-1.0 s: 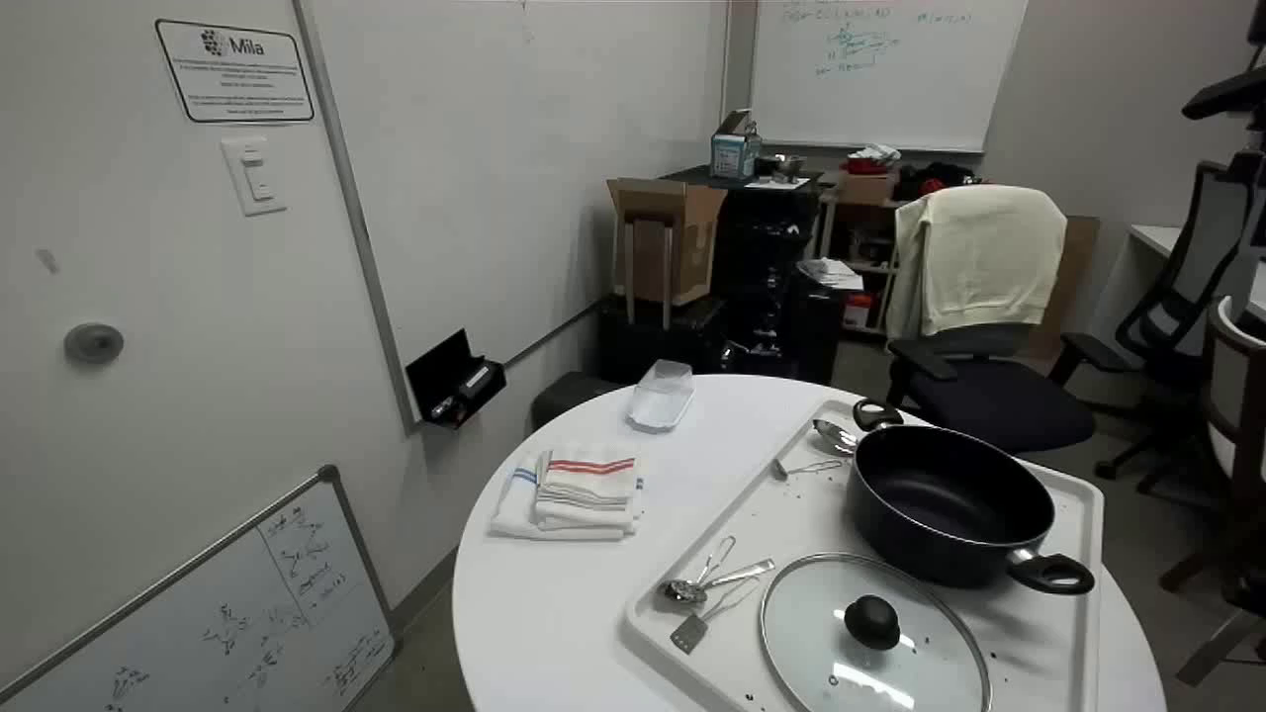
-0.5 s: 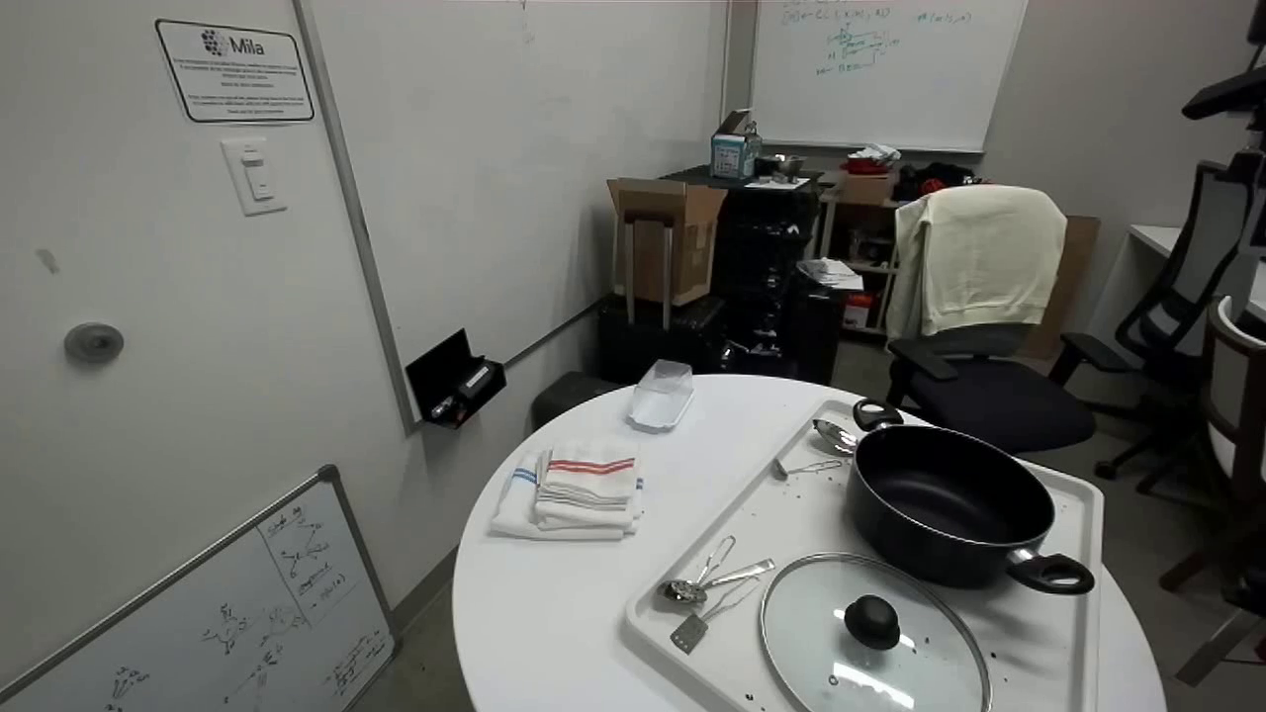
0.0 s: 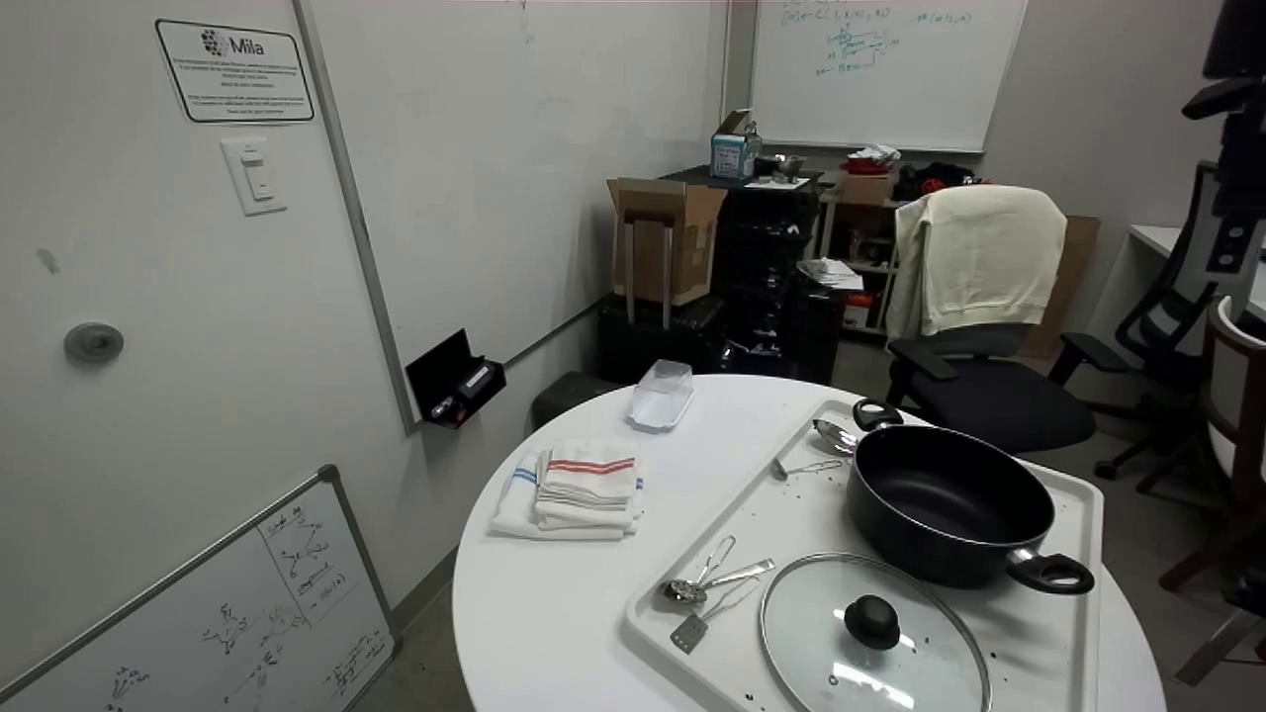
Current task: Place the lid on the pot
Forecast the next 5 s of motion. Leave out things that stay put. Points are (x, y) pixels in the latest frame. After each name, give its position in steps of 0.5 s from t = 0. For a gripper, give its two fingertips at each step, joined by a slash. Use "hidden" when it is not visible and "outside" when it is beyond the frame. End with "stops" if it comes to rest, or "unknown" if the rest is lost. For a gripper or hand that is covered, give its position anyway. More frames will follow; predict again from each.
gripper: (1218, 251)/(1207, 279) (1101, 359)/(1089, 398) (1026, 445)/(1016, 497) (973, 490)/(965, 548) (932, 535)/(920, 593) (893, 566)/(880, 624) (887, 583)/(874, 643) (886, 601)/(876, 644) (881, 605)/(874, 637) (881, 603)/(875, 636) (888, 576)/(884, 610)

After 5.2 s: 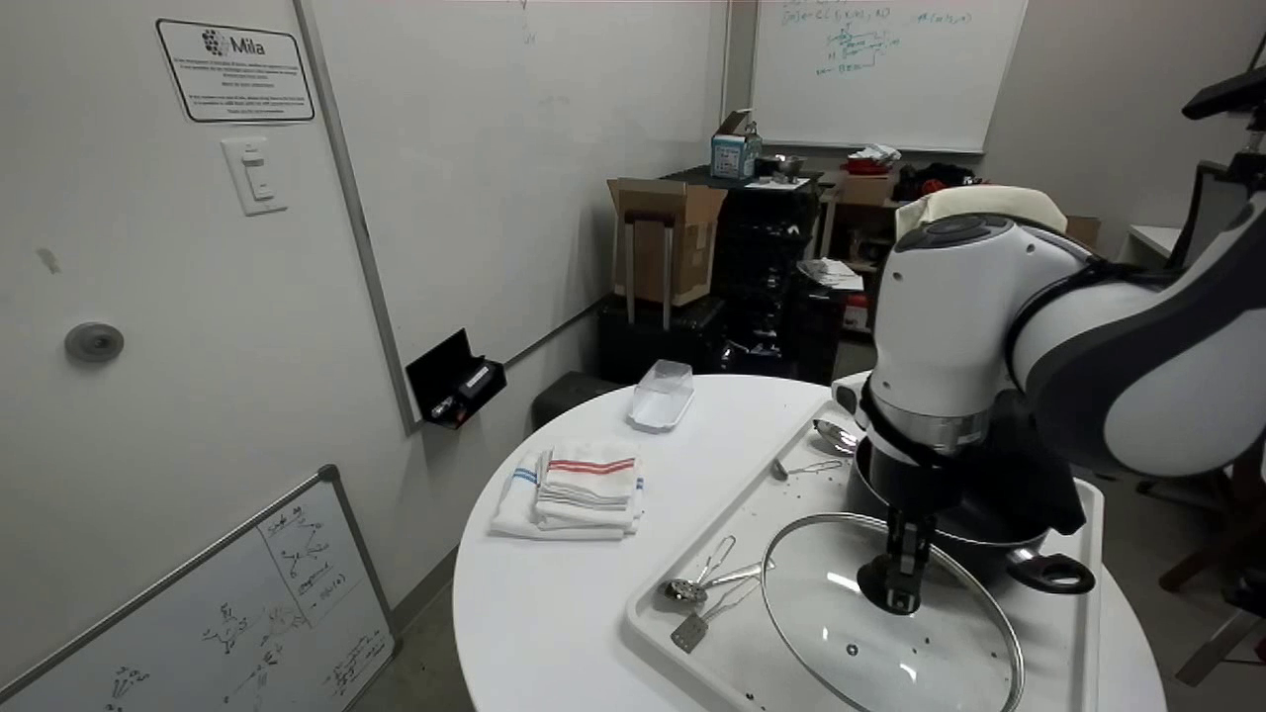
glass lid with black knob: (890, 615) (936, 579) (966, 521) (982, 489) (984, 471) (974, 468) (961, 469) (959, 471) (957, 475) stops
gripper: (899, 565)/(896, 600) (941, 529)/(937, 560) (974, 481)/(962, 503) (998, 454)/(979, 469) (1003, 439)/(981, 451) (991, 441)/(967, 452) (980, 441)/(956, 452) (978, 444)/(954, 454) (977, 446)/(953, 457) stops

